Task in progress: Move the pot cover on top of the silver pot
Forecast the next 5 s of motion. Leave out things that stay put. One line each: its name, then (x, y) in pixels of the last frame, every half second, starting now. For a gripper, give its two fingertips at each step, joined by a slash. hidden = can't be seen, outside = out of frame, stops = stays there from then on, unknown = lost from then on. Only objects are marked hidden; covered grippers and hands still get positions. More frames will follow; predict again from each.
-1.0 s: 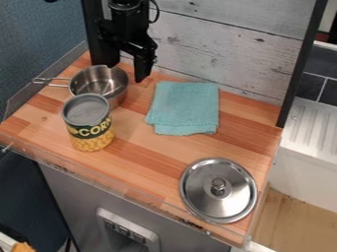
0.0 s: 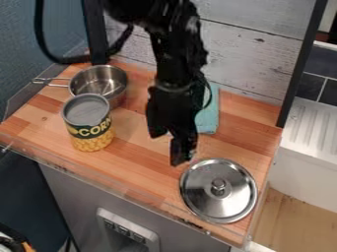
silver pot lid: (219, 190) (219, 190) (219, 190) (219, 190) (208, 164) (183, 99) (143, 52) (116, 59) (101, 69) (95, 76) (95, 81)
black robot gripper: (154, 137)/(176, 165) (185, 172)/(206, 204) (207, 170)/(232, 203) (213, 185)/(225, 201) (205, 159)/(213, 169) (179, 94)/(189, 103) (139, 46)/(150, 53) (112, 53)/(123, 59) (96, 64)/(107, 69) (91, 72)/(102, 76) (88, 75)/(103, 80)

